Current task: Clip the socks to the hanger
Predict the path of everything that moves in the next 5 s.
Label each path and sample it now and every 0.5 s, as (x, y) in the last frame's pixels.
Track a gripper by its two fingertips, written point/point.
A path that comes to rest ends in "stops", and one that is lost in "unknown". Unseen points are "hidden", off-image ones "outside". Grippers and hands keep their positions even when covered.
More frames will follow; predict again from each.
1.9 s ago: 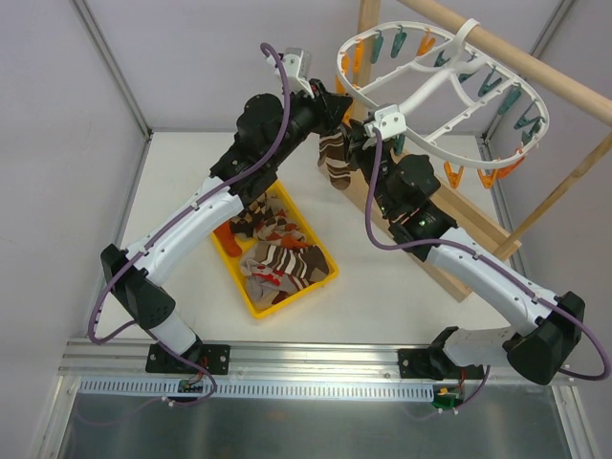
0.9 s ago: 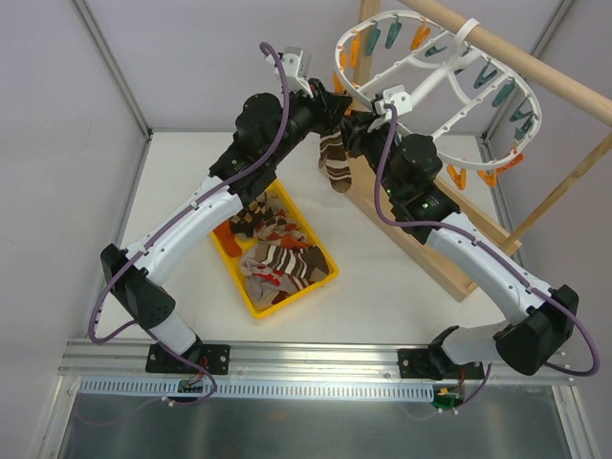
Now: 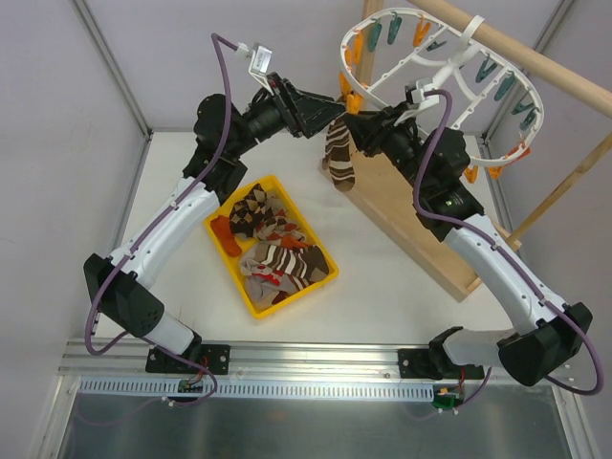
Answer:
robot's left gripper: (334, 99)/(344, 104) (347, 107)/(352, 109) (358, 95)/(358, 96) (361, 98)/(360, 99) (360, 107)/(359, 108) (359, 108)/(360, 108) (356, 100)/(359, 101) stops
robot's right gripper: (345, 115)/(351, 113) (346, 118)/(352, 116) (345, 122)/(350, 120) (344, 125)/(348, 123) (341, 128)/(345, 126) (331, 137)/(345, 130) (344, 164)/(363, 152) (306, 232)/(321, 213) (290, 259)/(301, 242) (281, 264)/(289, 250) (277, 260)/(286, 248)

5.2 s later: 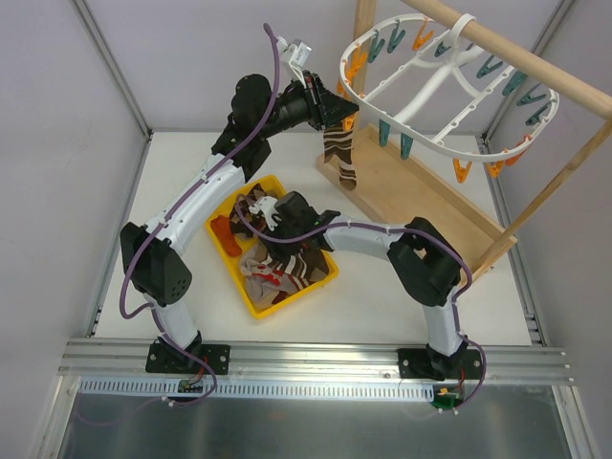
brown striped sock: (290, 261) (290, 261) (298, 256) (314, 244) (338, 204) (347, 177) (331, 197) (301, 252) stops
robot's right gripper: (272, 256)/(281, 245) (273, 253)/(276, 250) (287, 254)/(287, 254) (316, 223)/(316, 223) (355, 184)/(355, 184) (358, 156)/(358, 156) (331, 171)/(331, 171) (305, 187)/(332, 174) (338, 146)/(365, 138) (338, 126)/(360, 123) (341, 115)/(345, 114)

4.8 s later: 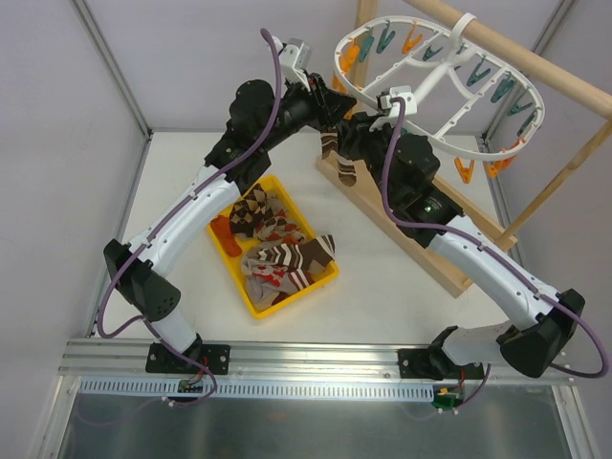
brown striped sock: (338, 152) (338, 149) (339, 146) (339, 147) (340, 145) (344, 140) stops
white round clip hanger: (439, 90) (441, 90) (446, 91) (444, 90) (443, 85) (447, 82) (450, 83) (450, 81) (449, 80) (451, 78) (453, 77)
robot's left gripper: (353, 97)/(357, 99) (342, 93)/(360, 101) (317, 123)/(331, 132) (334, 127)/(345, 135) (343, 117)/(353, 126) (345, 118)/(354, 127) (345, 117)/(354, 126) (346, 114)/(354, 121) (352, 110)/(357, 114) stops
robot's right gripper: (337, 118)/(352, 116) (345, 115)/(350, 114) (346, 120)/(351, 120) (346, 117)/(350, 117) (339, 111)/(356, 112) (339, 106)/(361, 109) (353, 102)/(360, 104) (354, 102)/(361, 104) (351, 102)/(358, 104) (342, 98)/(362, 104) (349, 89)/(365, 98)

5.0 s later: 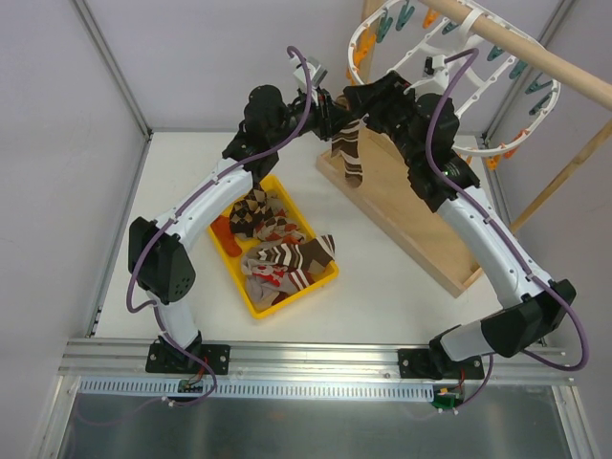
brown striped sock: (346, 142) (346, 143) (346, 146) (351, 154) (355, 157) (354, 160) (354, 162) stops
white round clip hanger: (453, 77) (455, 77) (456, 76) (469, 79) (465, 78) (459, 77) (462, 78) stops
robot's left gripper: (353, 110)/(356, 113) (354, 111)/(357, 114) (359, 118)/(362, 121) (373, 133)/(376, 136) (375, 139)/(379, 142) (376, 141)/(379, 144) (377, 143)/(380, 146) (378, 144)/(381, 148) (348, 159)/(365, 175) (269, 214)/(286, 213) (265, 240)/(282, 237)
robot's right gripper: (349, 88)/(364, 97) (349, 93)/(367, 99) (359, 106)/(382, 112) (385, 113)/(410, 121) (367, 127)/(395, 134) (368, 125)/(387, 130) (369, 127)/(385, 130) (380, 129)/(382, 129) stops

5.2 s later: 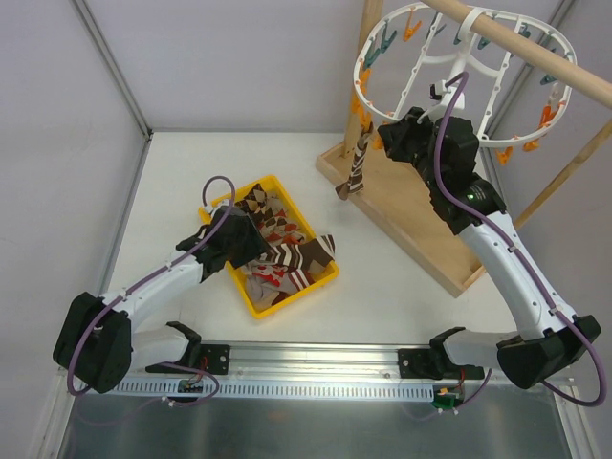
brown striped sock: (299, 254) (299, 254) (298, 253) (295, 246) (296, 205) (324, 203) (342, 190) (348, 189) stops
robot's left gripper: (255, 255)/(270, 247) (256, 254)/(263, 244) (253, 257)/(259, 246) (256, 242)/(256, 241) (291, 172)/(292, 172) (334, 172)/(334, 173) (355, 156)/(355, 156) (358, 151)/(358, 151) stops

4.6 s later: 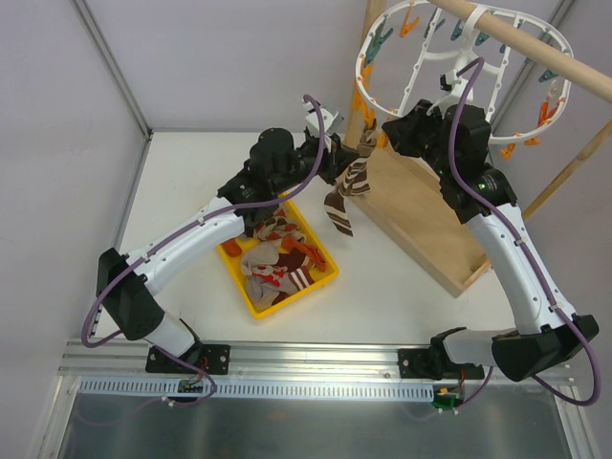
brown striped sock: (344, 189) (350, 192) (355, 195) (359, 196) (361, 200) (364, 204) (369, 202) (365, 198) (357, 193) stops
white round clip hanger: (464, 73) (466, 73) (468, 73) (471, 74) (476, 75) stops
robot's left gripper: (360, 153)/(360, 153) (360, 152)/(360, 152) (366, 158)/(366, 158) (370, 150)/(370, 150) (379, 157)/(379, 157) (385, 163)/(385, 163) (388, 162)/(389, 163) (388, 153)/(388, 153) (386, 148)/(386, 149) (381, 145)/(382, 145) (383, 142)/(383, 142)

